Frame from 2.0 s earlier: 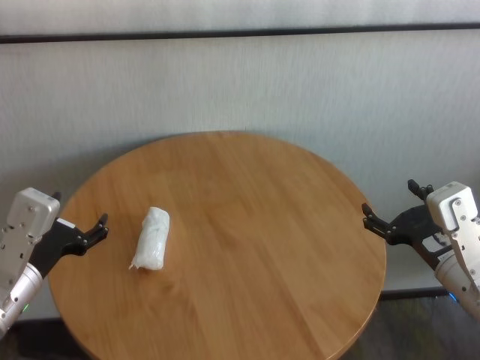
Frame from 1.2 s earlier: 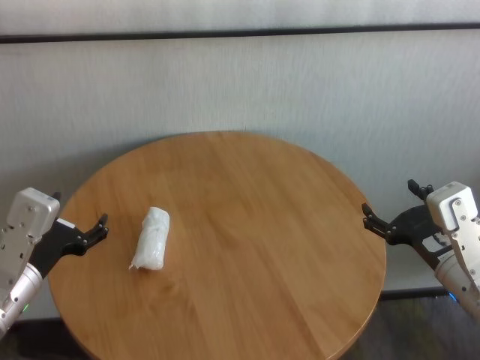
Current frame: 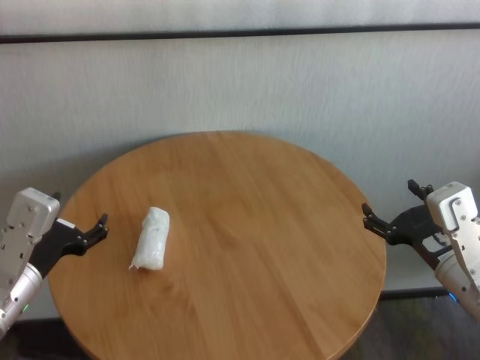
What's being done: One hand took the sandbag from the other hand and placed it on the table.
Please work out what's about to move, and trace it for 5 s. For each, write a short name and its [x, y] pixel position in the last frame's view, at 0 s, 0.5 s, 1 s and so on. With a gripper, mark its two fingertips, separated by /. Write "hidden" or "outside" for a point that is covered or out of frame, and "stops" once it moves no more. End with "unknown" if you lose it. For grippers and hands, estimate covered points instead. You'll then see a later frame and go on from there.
robot's left gripper: [58, 187]/[102, 209] [70, 194]/[111, 216] [91, 216]/[132, 230] [112, 229]/[154, 239] [124, 221]/[166, 233] [123, 225]/[164, 236] [122, 231]/[163, 242] [121, 233]/[162, 243] [123, 238]/[163, 248] [123, 240]/[162, 249] [127, 241]/[159, 248]

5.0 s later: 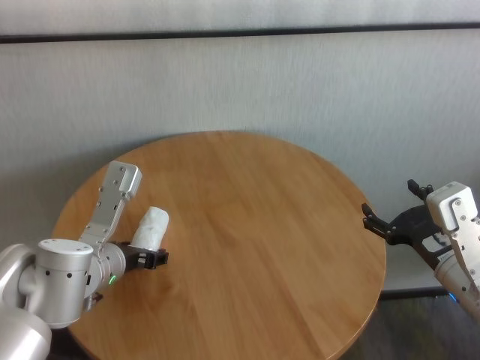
white sandbag: [148, 237] [146, 236] [146, 236] [146, 236] [155, 228] [169, 209] [195, 189] [216, 189] [237, 188] [249, 194] [254, 196]
robot's left gripper: [126, 241]/[160, 248] [130, 241]/[156, 247] [132, 241]/[155, 247] [132, 241]/[155, 247] [138, 233]/[161, 239] [152, 215]/[175, 223] [181, 196]/[202, 206] [207, 192]/[227, 204] [222, 195]/[241, 208] [235, 198]/[255, 212] [237, 200]/[257, 215]

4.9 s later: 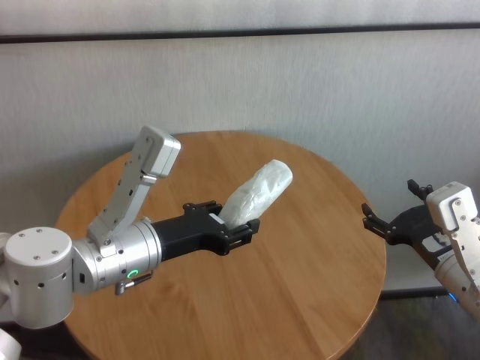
robot's right gripper: [361, 206]/[402, 184] [343, 199]/[383, 177] [332, 194]/[370, 173] [320, 192]/[355, 173] [316, 189]/[345, 180] [323, 191]/[341, 196] [308, 188]/[319, 199] [288, 182]/[297, 195] [278, 179]/[286, 194] [265, 178]/[274, 192] [257, 175]/[266, 190]

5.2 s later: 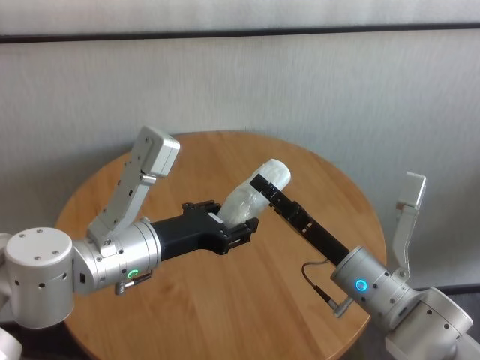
white sandbag: [253, 195] [253, 195] [253, 195] [253, 196] [253, 196] [254, 197] [255, 198] [256, 199] [261, 206] [265, 206] [304, 207]
robot's right gripper: [256, 174]/[265, 189] [256, 174]/[264, 189] [257, 175]/[263, 186] [258, 177]/[263, 184] [259, 177]/[264, 184] [262, 178]/[267, 185] [264, 180]/[268, 187] [266, 180]/[269, 187] [268, 178]/[272, 186] [274, 180]/[280, 186] [301, 180]/[310, 184]

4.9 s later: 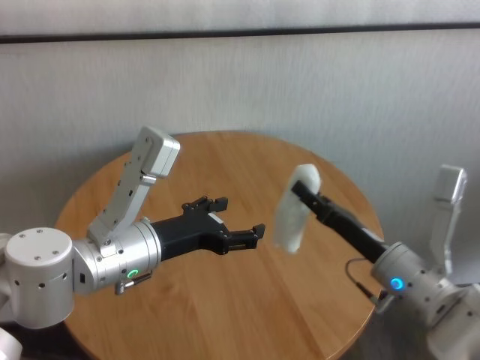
white sandbag: [296, 208] [333, 202] [345, 202] [335, 203] [325, 216] [314, 225] [307, 218] stops
robot's left gripper: [228, 194]/[262, 220] [228, 195]/[262, 220] [221, 193]/[256, 217] [190, 193]/[228, 212] [171, 198]/[210, 213] stops
robot's right gripper: [294, 180]/[303, 185] [328, 177]/[340, 181] [341, 176]/[354, 179] [331, 178]/[344, 181] [322, 192]/[335, 195] [318, 199]/[332, 202] [315, 200]/[334, 203] [311, 198]/[339, 203] [310, 198]/[340, 203] [297, 195]/[328, 197] [263, 185]/[293, 182]

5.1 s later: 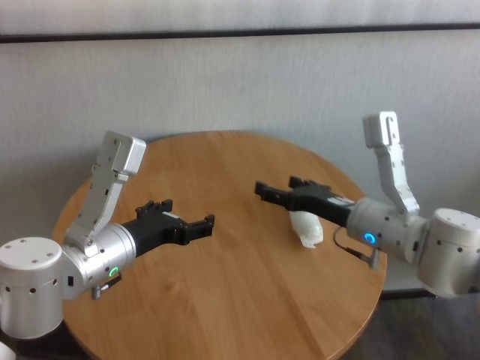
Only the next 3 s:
robot's left gripper: [171, 197]/[210, 212] [171, 198]/[210, 212] [167, 197]/[207, 212] [136, 193]/[176, 210] [84, 188]/[126, 208] [59, 186]/[103, 208] [56, 187]/[100, 208]
robot's right gripper: [256, 183]/[287, 179] [238, 176]/[269, 170] [238, 178]/[270, 172] [276, 188]/[310, 178] [335, 201]/[374, 184] [360, 208]/[402, 186] [363, 208]/[404, 186]

